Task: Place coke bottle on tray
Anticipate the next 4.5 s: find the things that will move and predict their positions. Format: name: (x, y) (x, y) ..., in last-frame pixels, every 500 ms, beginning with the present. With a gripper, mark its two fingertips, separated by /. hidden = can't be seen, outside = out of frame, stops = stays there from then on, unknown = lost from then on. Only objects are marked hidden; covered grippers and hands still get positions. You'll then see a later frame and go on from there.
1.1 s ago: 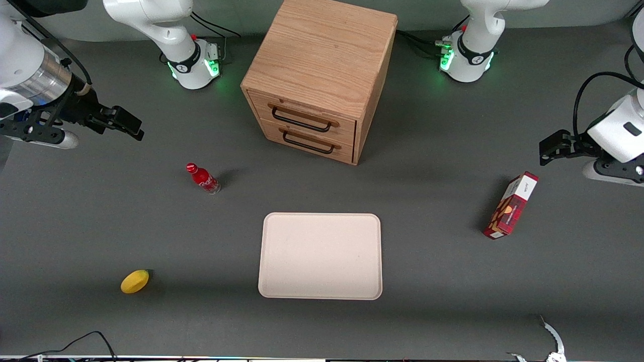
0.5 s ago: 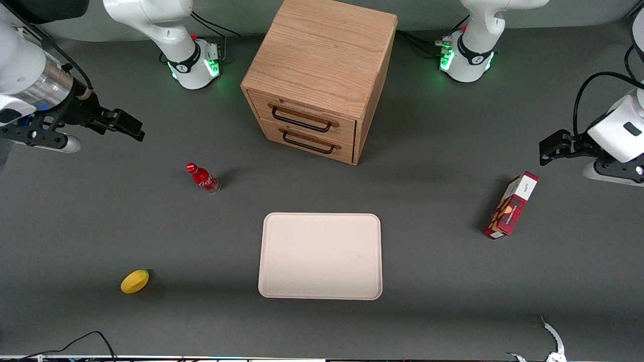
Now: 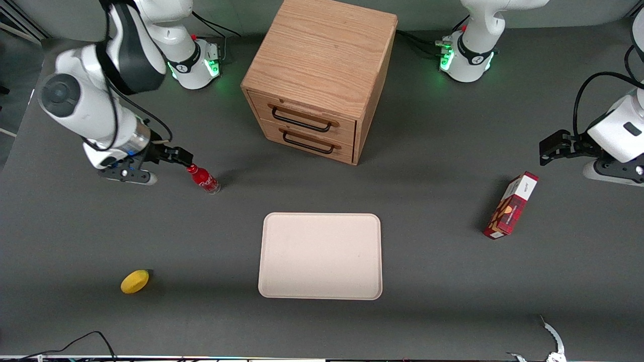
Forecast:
red coke bottle: (204, 179) (204, 179) (204, 179) (197, 177) (195, 189) (226, 228) (255, 263) (268, 271) stops
gripper: (159, 161)/(189, 164) (176, 169)/(202, 173) (188, 170)/(202, 172) (190, 171)/(199, 172) (147, 157)/(159, 158) (189, 205)/(201, 207) (242, 254)/(251, 259) (256, 259)/(264, 265) (251, 258)/(270, 271) (202, 217)/(236, 230)

